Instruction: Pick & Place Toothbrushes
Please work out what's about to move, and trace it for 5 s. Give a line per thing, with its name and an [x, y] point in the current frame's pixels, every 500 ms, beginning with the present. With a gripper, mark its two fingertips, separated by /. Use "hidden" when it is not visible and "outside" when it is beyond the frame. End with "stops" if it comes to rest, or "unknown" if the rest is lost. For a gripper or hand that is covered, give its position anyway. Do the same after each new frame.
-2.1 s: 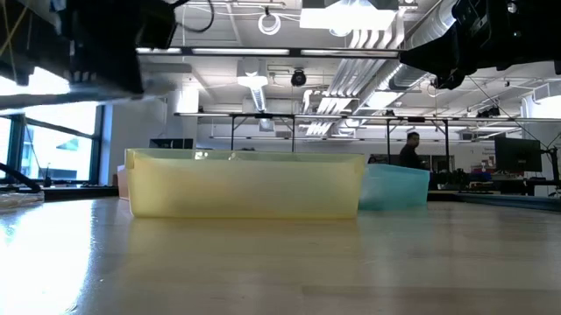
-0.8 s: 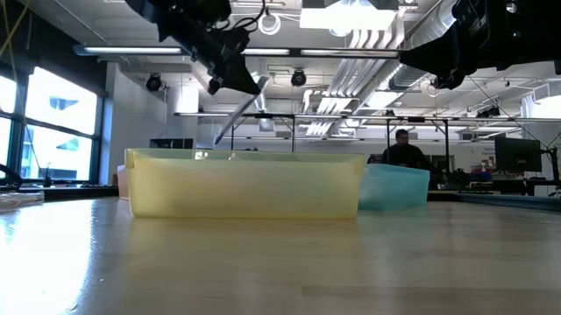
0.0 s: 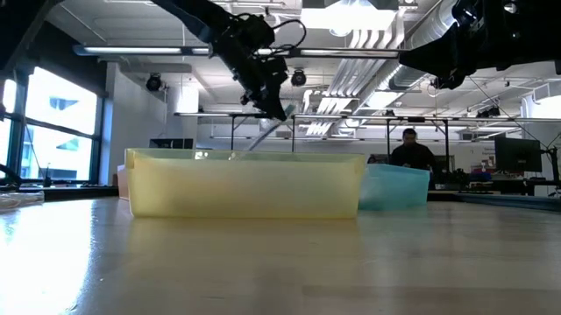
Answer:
wrapped blue-grey toothbrush: [267, 132] [271, 142] [271, 151] [271, 159] hidden hidden hidden hidden hidden hidden hidden
robot's left gripper: [280, 116]/[280, 116] [280, 130]/[280, 130] [276, 146]/[276, 146] [279, 145]/[281, 145] [276, 145]/[284, 145] [275, 144]/[282, 143] [283, 141]/[284, 141] [300, 101]/[300, 101] [306, 69]/[306, 69] [304, 61]/[304, 61] [288, 70]/[288, 70]
robot's right gripper: [401, 58]/[401, 58] [401, 58]/[401, 58] [401, 58]/[401, 58] [401, 60]/[401, 61] [401, 62]/[401, 62] [401, 62]/[401, 62] [401, 62]/[401, 62] [404, 79]/[404, 79] stops

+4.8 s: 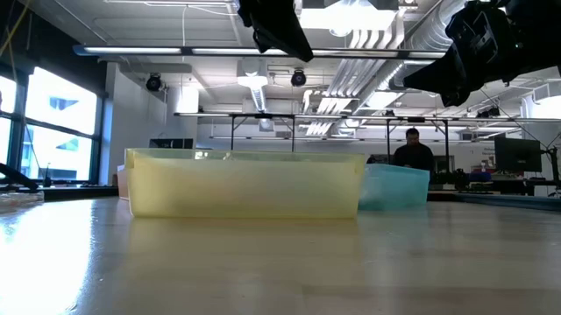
robot's left gripper: [304, 60]/[304, 60] [262, 82]/[262, 82] [160, 60]/[160, 59] [146, 41]/[146, 41] [156, 23]/[156, 23] [166, 6]/[166, 6] [166, 6]/[166, 6] [165, 6]/[165, 5] [170, 10]/[170, 10] [54, 73]/[55, 73] outside
robot's right gripper: [405, 82]/[405, 82] [405, 82]/[405, 82] [403, 85]/[403, 85] [398, 83]/[398, 84] [398, 85]/[398, 85] [398, 85]/[398, 85] [398, 86]/[398, 86] [396, 92]/[396, 93] stops

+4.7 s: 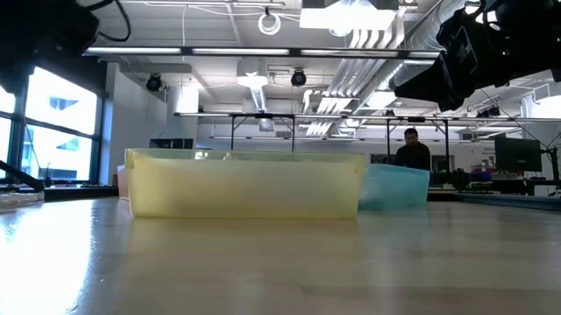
wrapped orange and white toothbrush: [10, 199] [10, 199] [10, 199] [10, 199] [11, 198] [12, 194] [29, 160] [63, 83] [150, 50] [202, 58] [222, 96]
robot's left gripper: [22, 90]/[22, 90] outside outside outside outside outside [28, 172]/[29, 172] [108, 84]/[109, 83] [187, 36]/[188, 35] [225, 48]/[226, 47] [243, 96]/[243, 95]

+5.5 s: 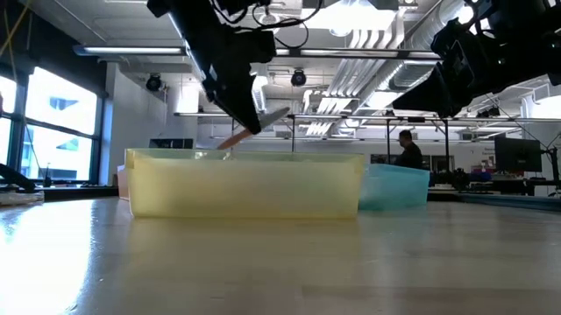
wrapped orange and white toothbrush: [237, 139] [243, 159] hidden hidden hidden hidden hidden hidden hidden hidden hidden
robot's left gripper: [252, 131]/[253, 131] [256, 155]/[256, 155] [256, 164]/[259, 164] [254, 159]/[258, 160] [218, 123]/[219, 123] [146, 111]/[146, 111] [42, 90]/[42, 90] outside outside outside outside

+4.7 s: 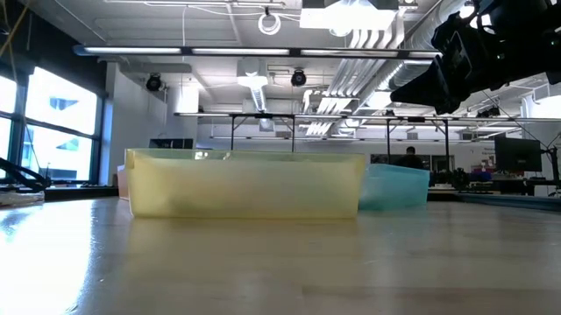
wrapped orange and white toothbrush: hidden hidden hidden hidden hidden hidden [18, 107] [66, 91] [116, 96] [167, 106] [218, 116]
robot's left gripper: outside outside outside outside outside outside [10, 113]/[10, 111] [77, 85]/[77, 84] [170, 83]/[170, 82] [218, 74]/[218, 73] [229, 111]/[230, 110]

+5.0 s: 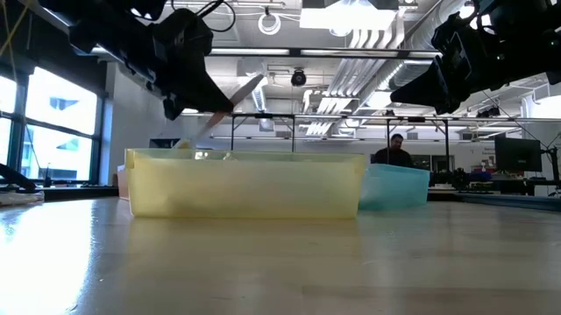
wrapped orange and white toothbrush: [218, 116] [228, 136] [231, 143] [234, 156] hidden hidden hidden hidden hidden hidden hidden
robot's left gripper: [229, 111]/[230, 110] [239, 127]/[239, 126] [240, 138]/[241, 138] [237, 143]/[239, 140] [237, 144]/[240, 139] [242, 138]/[244, 133] [243, 134]/[244, 132] [243, 126]/[244, 123] [232, 63]/[231, 57] [131, 123]/[132, 117] [57, 129]/[57, 129]

